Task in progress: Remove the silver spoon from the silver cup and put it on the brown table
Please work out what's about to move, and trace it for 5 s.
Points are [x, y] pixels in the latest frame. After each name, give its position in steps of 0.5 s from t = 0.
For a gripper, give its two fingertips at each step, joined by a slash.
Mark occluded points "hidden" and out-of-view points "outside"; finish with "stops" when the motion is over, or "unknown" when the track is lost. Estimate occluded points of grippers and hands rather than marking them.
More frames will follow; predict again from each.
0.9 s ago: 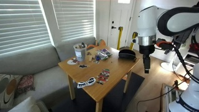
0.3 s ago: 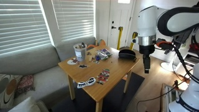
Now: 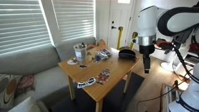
gripper: [145, 65]/[146, 72] [145, 65]/[146, 72] [136, 54]/[136, 61] [126, 33]/[125, 39] [120, 32]/[119, 37] [108, 29]/[105, 35] [93, 26]/[89, 33] [92, 31]/[87, 37] [88, 35]/[84, 40] [87, 36]/[82, 40] [86, 40]/[81, 44]

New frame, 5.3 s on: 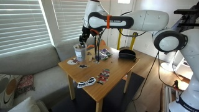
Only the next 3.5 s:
silver spoon: [83, 51] [82, 51] [82, 49] [87, 44] [93, 39] [100, 43] [108, 62] [112, 68]
gripper: [85, 42]/[82, 44] [84, 43]/[83, 44] [81, 41]/[81, 42] [84, 37]/[84, 37] [86, 21]/[85, 22] [101, 33]/[100, 33] [104, 55]/[104, 55] [109, 55]/[109, 57]

